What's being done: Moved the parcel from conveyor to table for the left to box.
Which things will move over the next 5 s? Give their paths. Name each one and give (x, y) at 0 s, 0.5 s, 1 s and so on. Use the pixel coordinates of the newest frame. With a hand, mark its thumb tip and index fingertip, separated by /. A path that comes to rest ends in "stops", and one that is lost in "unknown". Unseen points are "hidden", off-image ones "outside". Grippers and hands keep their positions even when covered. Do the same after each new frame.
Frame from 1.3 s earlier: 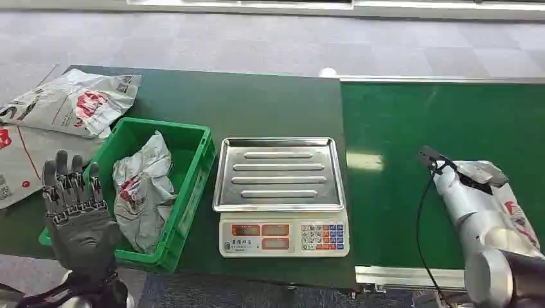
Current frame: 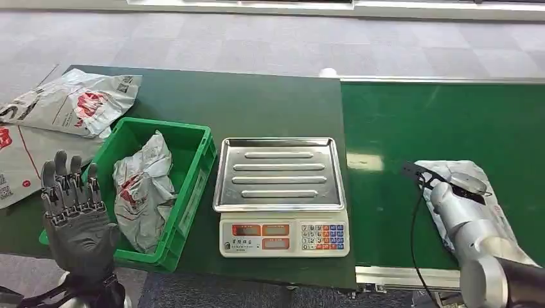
grey plastic parcel with red print: (472, 213) (466, 211) (460, 209) (454, 207) (509, 111) (366, 30) (158, 152) (200, 118) (226, 105) (230, 141) (233, 162)
left robot hand: (115, 227)/(93, 165) (115, 225)/(93, 163) (115, 223)/(93, 161) (115, 221)/(93, 159) (100, 217)/(84, 159) (114, 207)/(97, 146) (123, 206)/(90, 138) (110, 216)/(86, 157) (103, 221)/(81, 165) (106, 220)/(83, 165) (124, 212)/(110, 159)
right robot hand: (454, 197)/(467, 184) (462, 208)/(475, 196) (469, 219)/(484, 209) (477, 230)/(492, 221) (521, 168)/(537, 155) (399, 88)/(413, 70) (234, 163)/(228, 137) (261, 142)/(260, 118) (278, 136)/(281, 111) (259, 139)/(281, 97) (254, 138)/(289, 87)

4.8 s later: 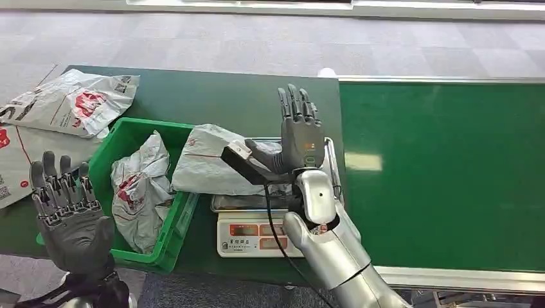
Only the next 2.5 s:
grey plastic parcel with red print: (232, 162) (234, 162) (236, 163) (239, 163) (246, 172) (177, 105)
left robot hand: (107, 219)/(84, 164) (148, 203)/(149, 152) (189, 188)/(214, 139) (202, 186)/(227, 151) (207, 177)/(213, 166) (159, 134)/(158, 113)
right robot hand: (248, 141)/(281, 88) (263, 134)/(300, 85) (277, 127)/(320, 82) (279, 125)/(323, 81) (280, 124)/(323, 82) (282, 133)/(325, 92)

